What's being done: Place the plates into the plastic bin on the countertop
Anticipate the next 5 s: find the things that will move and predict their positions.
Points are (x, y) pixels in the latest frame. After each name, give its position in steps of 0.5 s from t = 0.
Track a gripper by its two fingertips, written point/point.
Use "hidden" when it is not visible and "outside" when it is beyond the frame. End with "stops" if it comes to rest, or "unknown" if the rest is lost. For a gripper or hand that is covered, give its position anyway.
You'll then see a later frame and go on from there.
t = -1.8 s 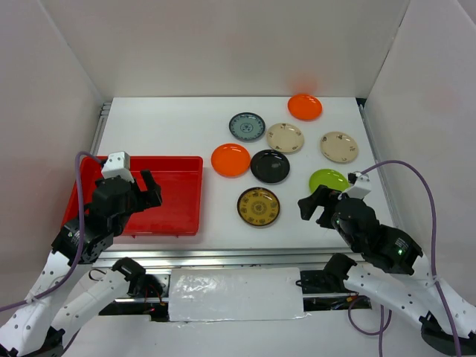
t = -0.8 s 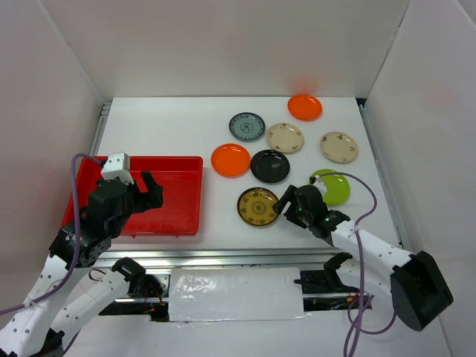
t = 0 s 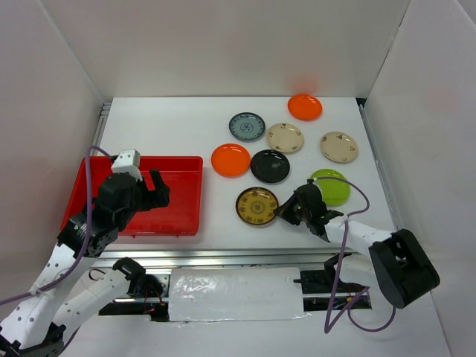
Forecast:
yellow patterned plate: (257, 206) (243, 203) (233, 201) (200, 183) (165, 184) stops
black plate: (270, 167) (270, 167) (270, 167) (270, 167) (270, 167) (270, 167) (268, 163) (250, 162) (230, 173) (185, 175) (156, 181)
robot's left gripper: (142, 190)/(169, 187) (196, 190)/(216, 191) (205, 193)/(220, 193) (198, 187)/(198, 187) (139, 187)/(139, 187) (144, 204)/(162, 188) (137, 194)/(157, 178) (166, 179)/(186, 171) (203, 181)/(218, 179) (175, 167)/(175, 167) (143, 191)/(143, 191)
robot's right gripper: (275, 211)/(275, 211) (266, 201)/(266, 201) (255, 203)/(255, 203) (245, 188)/(261, 195) (281, 175)/(297, 190) (284, 180)/(299, 196) (280, 171)/(283, 175) (280, 170)/(280, 170) (249, 177)/(249, 177) (240, 163)/(257, 172) (240, 157)/(256, 169)

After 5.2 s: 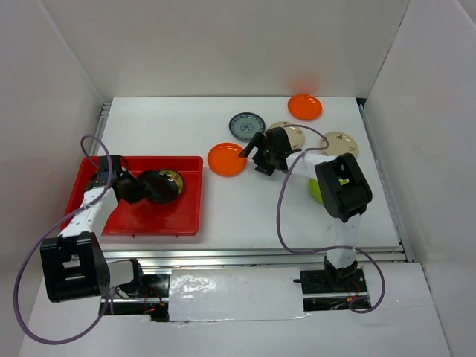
orange plate: (227, 159) (227, 159) (227, 159) (221, 159) (213, 169) (158, 183) (161, 184) stops
green plate: (329, 187) (329, 187) (329, 187) (329, 187) (329, 187) (329, 187) (329, 187) (329, 187) (329, 187) (328, 186) (301, 176)
robot's left gripper: (148, 193)/(148, 192) (138, 205)/(154, 188) (134, 192)/(154, 177) (177, 171)/(196, 166) (196, 168)/(196, 168) (141, 188)/(141, 188) (137, 196)/(156, 180) (137, 181)/(159, 169) (140, 177)/(163, 169) (141, 177)/(164, 169) (167, 172)/(184, 167)
robot's right gripper: (240, 156)/(256, 168) (240, 157)/(252, 166) (244, 167)/(244, 167) (245, 164)/(245, 164) (232, 173)/(236, 175) (272, 177)/(289, 187) (303, 189)/(318, 205) (330, 203)/(339, 227) (340, 197)/(343, 215) (337, 198)/(338, 204) (310, 186)/(310, 186)

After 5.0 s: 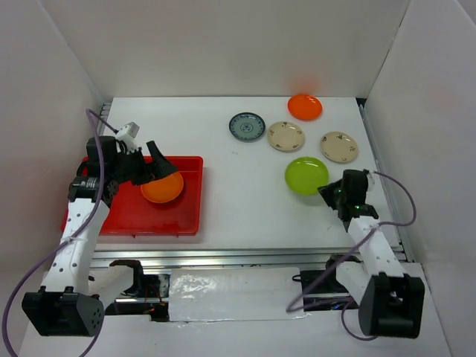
green plate: (306, 176) (228, 185) (209, 174) (172, 176) (164, 182) stops
beige floral plate: (286, 136) (286, 136) (286, 136) (286, 136) (286, 136) (286, 136) (281, 137) (245, 145) (217, 171) (196, 174) (161, 178)
robot's left gripper: (157, 173)/(177, 168) (198, 175)/(211, 171) (202, 174)/(202, 174) (148, 179)/(148, 179) (132, 194)/(149, 176) (133, 187)/(153, 173) (138, 181)/(159, 170) (158, 171)/(176, 164) (185, 169)/(198, 164) (176, 166)/(176, 166) (139, 184)/(146, 177)
robot's right gripper: (320, 189)/(320, 189) (251, 188)/(251, 188) (231, 176)/(245, 182) (247, 168)/(264, 179) (258, 165)/(274, 177) (284, 153)/(295, 171) (293, 144)/(296, 152) (287, 158)/(287, 158) (238, 176)/(238, 176) (229, 168)/(242, 175) (263, 168)/(278, 179)

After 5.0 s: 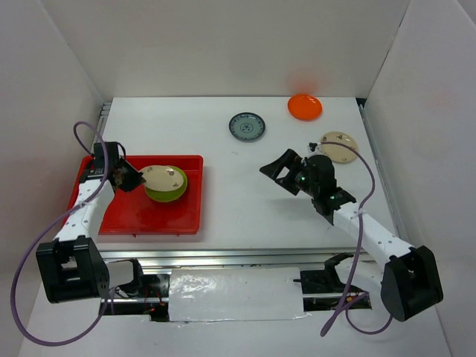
beige floral plate: (339, 147) (339, 147) (339, 147) (337, 146) (286, 139) (222, 158) (191, 170) (164, 174) (164, 179) stops
robot's left gripper: (141, 181)/(143, 179) (130, 193)/(149, 176) (146, 184)/(165, 175) (149, 182)/(169, 176) (159, 173)/(175, 168) (173, 156)/(187, 151) (181, 162)/(181, 162) (145, 172)/(145, 172) (132, 189)/(152, 174) (131, 184)/(154, 172) (131, 184)/(154, 174)
robot's right gripper: (262, 168)/(276, 179) (313, 163)/(325, 182) (340, 156)/(343, 177) (343, 154)/(344, 161) (313, 152)/(313, 152) (241, 171)/(241, 171) (217, 169)/(217, 169) (224, 159)/(240, 168) (246, 154)/(263, 166) (256, 139)/(268, 155) (257, 132)/(258, 133)

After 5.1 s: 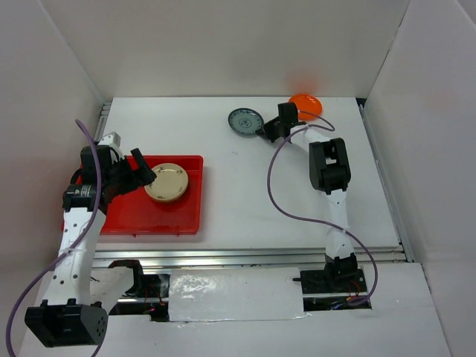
blue patterned plate: (245, 121) (201, 137) (193, 164) (168, 169) (164, 180) (167, 181) (167, 181) (167, 181) (167, 181) (167, 181) hidden
orange plate: (305, 107) (305, 107) (305, 107) (305, 107) (305, 107) (305, 107) (304, 107) (286, 110) (190, 136) (161, 174) (165, 180)
robot's left gripper: (131, 183)/(154, 174) (160, 173)/(177, 167) (171, 166)/(176, 163) (152, 171)/(152, 171) (136, 196)/(154, 179) (133, 182)/(155, 170) (138, 185)/(160, 176) (140, 182)/(162, 173) (143, 170)/(163, 163) (119, 178)/(143, 168) (115, 182)/(141, 171)
robot's right gripper: (257, 133)/(257, 133) (227, 144)/(227, 144) (216, 165)/(216, 165) (221, 163)/(237, 171) (284, 145)/(298, 159) (309, 129)/(313, 148) (310, 113)/(310, 120) (297, 121)/(297, 121) (211, 141)/(211, 141) (180, 175)/(182, 175) (183, 159)/(206, 164)

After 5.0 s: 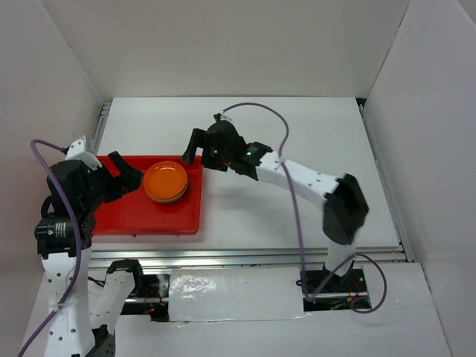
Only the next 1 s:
robot's left gripper: (115, 182)/(141, 171) (93, 186)/(122, 174) (94, 215)/(124, 204)
robot's right gripper: (183, 159)/(206, 164) (257, 183)/(289, 180) (311, 193)/(337, 194)

